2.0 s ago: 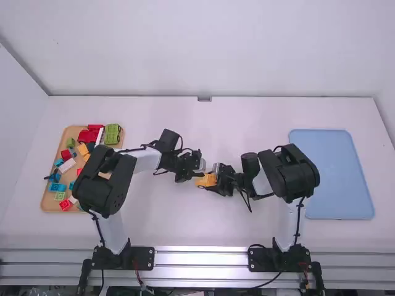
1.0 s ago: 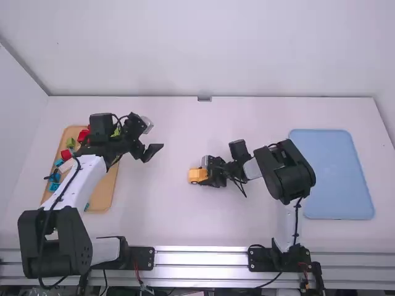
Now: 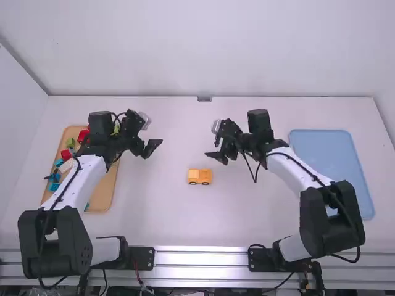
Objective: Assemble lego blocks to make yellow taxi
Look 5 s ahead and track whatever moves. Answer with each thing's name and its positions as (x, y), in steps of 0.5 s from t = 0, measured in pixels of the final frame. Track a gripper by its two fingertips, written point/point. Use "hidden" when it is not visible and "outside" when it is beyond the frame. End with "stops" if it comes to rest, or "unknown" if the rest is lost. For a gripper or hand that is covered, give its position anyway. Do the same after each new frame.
robot's left gripper: (145, 125)/(162, 141) (91, 131)/(116, 126) (45, 147)/(68, 129) (23, 152)/(45, 130) (43, 135)/(63, 120) (71, 144)/(84, 136) (73, 148)/(83, 141) (78, 152)/(88, 145) (77, 154)/(87, 148) (79, 156)/(88, 151) (81, 154)/(87, 151)
robot's right gripper: (206, 154)/(213, 130) (182, 137)/(189, 111) (160, 139)/(164, 115) (155, 143)/(157, 117) (158, 140)/(161, 114) (162, 139)/(166, 114) stops

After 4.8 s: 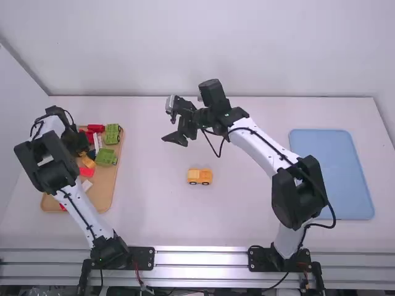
yellow square brick: (82, 152) (102, 139) (122, 125) (143, 111) (157, 117) (172, 124) (171, 122) (170, 121) (205, 121) (230, 151) (229, 168)
robot's left gripper: (81, 155)/(88, 152) (80, 152)/(87, 149) (86, 107)/(93, 106) (140, 113)/(146, 117) (168, 125)/(171, 132) (175, 125)/(177, 132) (174, 124)/(177, 130) (172, 118)/(178, 135) (170, 120)/(180, 139) (164, 117)/(178, 135) (163, 118)/(177, 135)
robot's right gripper: (163, 138)/(167, 113) (165, 135)/(170, 110) (177, 116)/(184, 92) (187, 117)/(189, 94) (181, 132)/(174, 110) (173, 129)/(169, 114) (172, 128)/(169, 116) (169, 124)/(168, 118) (197, 113)/(201, 109) (226, 148)/(230, 143) (224, 173)/(226, 167)

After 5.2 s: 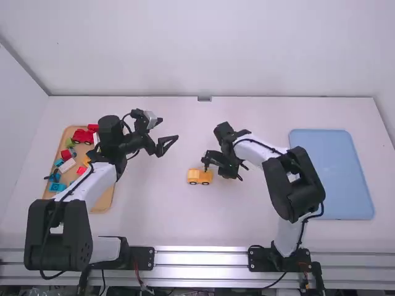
yellow square brick: (229, 175) (228, 179) (231, 177) (231, 177) (231, 176) (231, 176) (231, 176) (227, 171) (214, 171) (210, 173) (206, 173)
robot's left gripper: (163, 120)/(177, 137) (159, 119)/(175, 135) (166, 138)/(177, 159) (178, 142)/(182, 167) (183, 145)/(185, 169) (183, 147)/(185, 171) (183, 150)/(185, 174) (192, 159)/(193, 183) (196, 163)/(196, 186) (200, 169)/(200, 186) (200, 171)/(200, 184)
robot's right gripper: (225, 177)/(227, 170) (222, 186)/(226, 164) (226, 167)/(235, 146) (228, 180)/(237, 158) (229, 182)/(235, 169) (228, 183)/(232, 172) (228, 178)/(230, 172) (224, 173)/(225, 167) (212, 175)/(212, 168) (208, 177)/(208, 170) (205, 176)/(205, 169)

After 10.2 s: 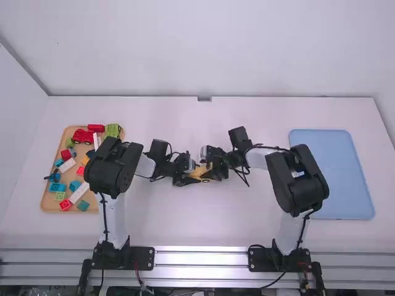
robot's left gripper: (200, 168)/(200, 181) (200, 168)/(200, 181) (200, 168)/(200, 181) (200, 168)/(200, 180) (198, 158)/(200, 179) (169, 135)/(178, 155) (88, 133)/(114, 131) (44, 158)/(70, 139) (40, 156)/(63, 136) (50, 150)/(73, 131) (59, 152)/(81, 134)
robot's right gripper: (201, 176)/(201, 162) (203, 166)/(203, 166) (203, 169)/(203, 169) (204, 169)/(204, 168) (209, 163)/(214, 140) (198, 157)/(202, 132) (166, 148)/(167, 121) (146, 146)/(150, 119) (142, 137)/(148, 110) (143, 135)/(150, 109) (145, 135)/(152, 109)

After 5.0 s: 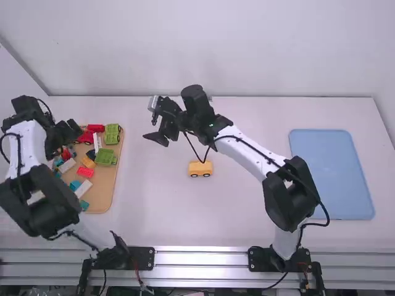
robot's left gripper: (59, 152)/(81, 134) (69, 157)/(80, 148) (74, 165)/(84, 156) (81, 165)/(91, 156) (76, 163)/(85, 155) (73, 167)/(81, 157) (77, 166)/(84, 158) (85, 165)/(93, 155) (85, 165)/(92, 157) (83, 168)/(88, 163) (89, 139)/(96, 137)
robot's right gripper: (145, 135)/(152, 109) (146, 134)/(154, 109) (147, 133)/(156, 108) (148, 134)/(156, 109) (151, 131)/(160, 106) (151, 131)/(160, 106) (151, 131)/(160, 106) (153, 131)/(162, 106) (153, 131)/(162, 106) (159, 128)/(168, 104) (170, 125)/(180, 103)

